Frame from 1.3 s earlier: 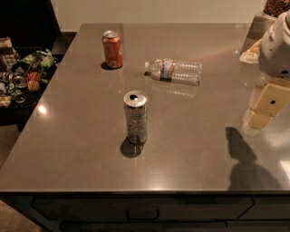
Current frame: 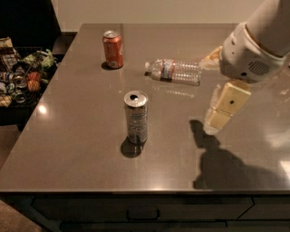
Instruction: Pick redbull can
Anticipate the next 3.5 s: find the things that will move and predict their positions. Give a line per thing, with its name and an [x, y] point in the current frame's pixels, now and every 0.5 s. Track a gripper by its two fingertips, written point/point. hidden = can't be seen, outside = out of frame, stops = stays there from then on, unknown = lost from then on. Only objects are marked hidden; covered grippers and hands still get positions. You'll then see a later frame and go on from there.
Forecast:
slim silver Red Bull can: [136, 117] [136, 117] [136, 117] [136, 116] [135, 115] [132, 104] [130, 94] [129, 87]
robot gripper: [209, 130]/[201, 65] [187, 132]/[180, 68] [165, 133]/[159, 72] [145, 130]/[143, 79] [131, 119]/[134, 95] [129, 108]/[131, 83] [126, 97]/[129, 72] [125, 90]/[128, 64]

